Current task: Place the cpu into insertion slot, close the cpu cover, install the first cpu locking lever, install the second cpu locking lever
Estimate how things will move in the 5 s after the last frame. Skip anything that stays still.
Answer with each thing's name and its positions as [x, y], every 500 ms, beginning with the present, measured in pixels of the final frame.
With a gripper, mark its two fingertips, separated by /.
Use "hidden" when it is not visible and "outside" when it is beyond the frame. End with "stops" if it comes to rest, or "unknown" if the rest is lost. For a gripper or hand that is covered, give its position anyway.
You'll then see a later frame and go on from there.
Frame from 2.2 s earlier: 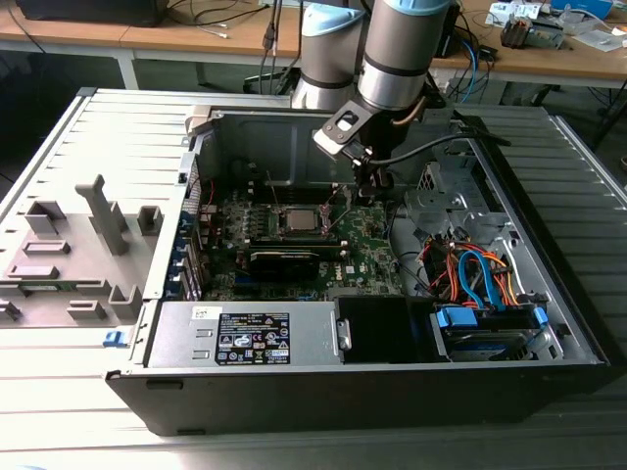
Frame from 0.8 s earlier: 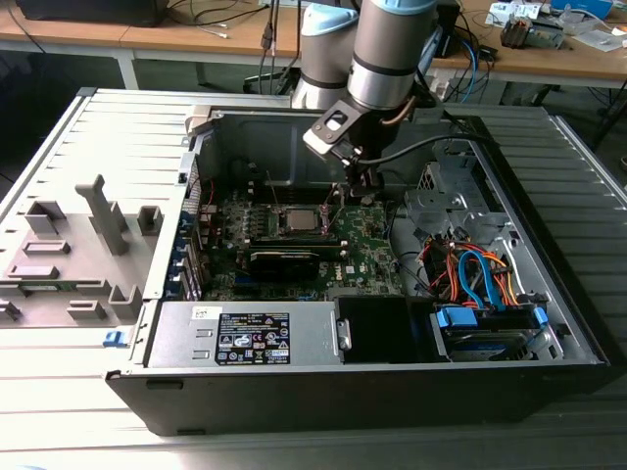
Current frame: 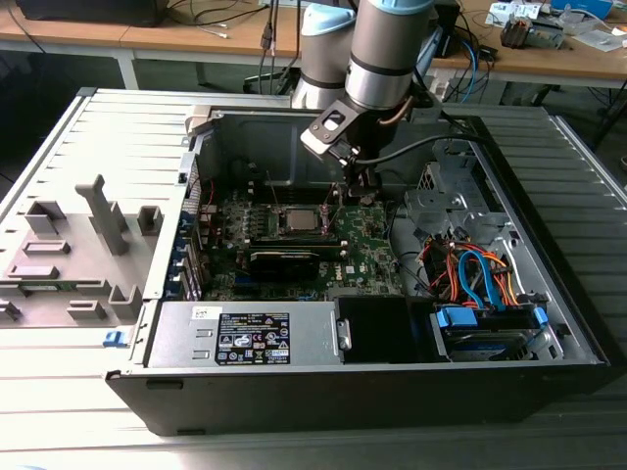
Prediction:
metal CPU socket cover: [333, 210] [332, 209] [331, 209] [330, 208] [328, 208] [327, 208] [326, 207] [323, 207] [310, 215] [303, 219] [303, 219]
gripper: [350, 203]/[350, 203] [349, 204]/[349, 203] [347, 204]/[347, 203] [344, 204]/[344, 203] [342, 204]/[342, 203] [340, 204]/[340, 203] [338, 204]/[338, 203] [336, 204]/[336, 203] [334, 204]/[334, 203] [333, 204]/[333, 203] [329, 204]/[329, 203]

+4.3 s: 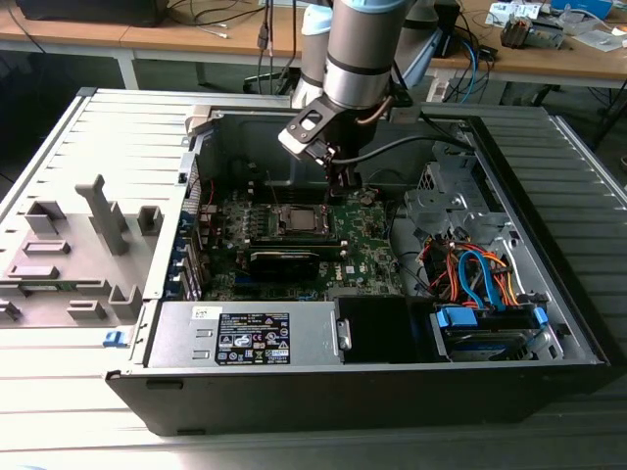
gripper: [333, 204]/[333, 203] [331, 204]/[331, 203] [328, 204]/[328, 203] [326, 204]/[326, 203] [325, 204]/[325, 203] [323, 204]/[323, 203] [322, 204]/[322, 203] [320, 204]/[320, 203] stops

